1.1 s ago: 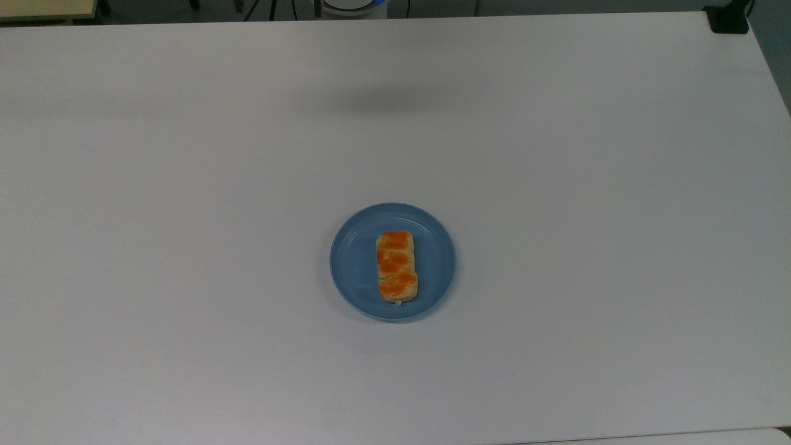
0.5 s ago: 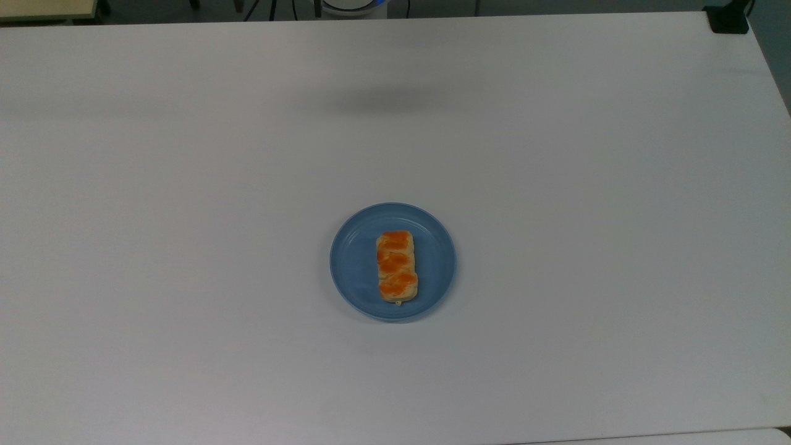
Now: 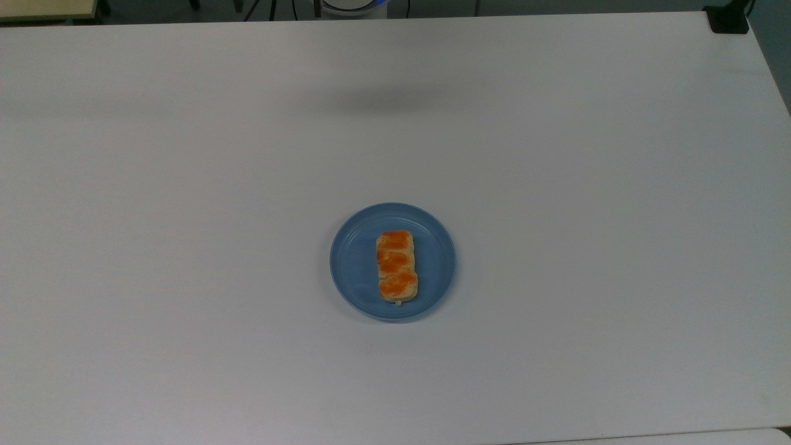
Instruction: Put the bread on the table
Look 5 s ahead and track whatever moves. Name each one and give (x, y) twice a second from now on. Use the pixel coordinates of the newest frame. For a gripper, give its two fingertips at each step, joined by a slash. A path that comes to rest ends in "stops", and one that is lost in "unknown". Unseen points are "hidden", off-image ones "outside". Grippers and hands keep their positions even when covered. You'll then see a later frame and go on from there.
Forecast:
golden bread roll: (397, 266) (397, 266) (397, 266) (397, 266) (397, 266) (397, 266) (397, 266) (397, 266) (391, 269) (322, 256) (249, 253)
gripper: (244, 9)/(315, 13) (244, 10)/(315, 14) (250, 17)/(320, 20) (257, 37)/(326, 39) (302, 120)/(368, 118) (340, 201)/(400, 199) (361, 248)/(417, 245) (376, 261)/(428, 258) (394, 267)/(410, 267) (315, 252)/(332, 252) (230, 247)/(251, 248)

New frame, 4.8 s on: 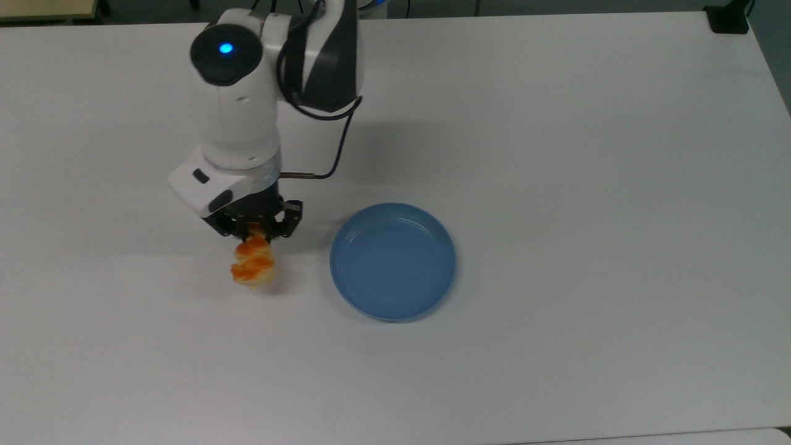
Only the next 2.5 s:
golden bread roll: (255, 251) (238, 257) stops
gripper: (250, 247)/(268, 247) (218, 253)/(263, 253) (210, 234)/(271, 236) (255, 122)/(323, 125) (268, 50)/(338, 52) (267, 49)/(337, 51)

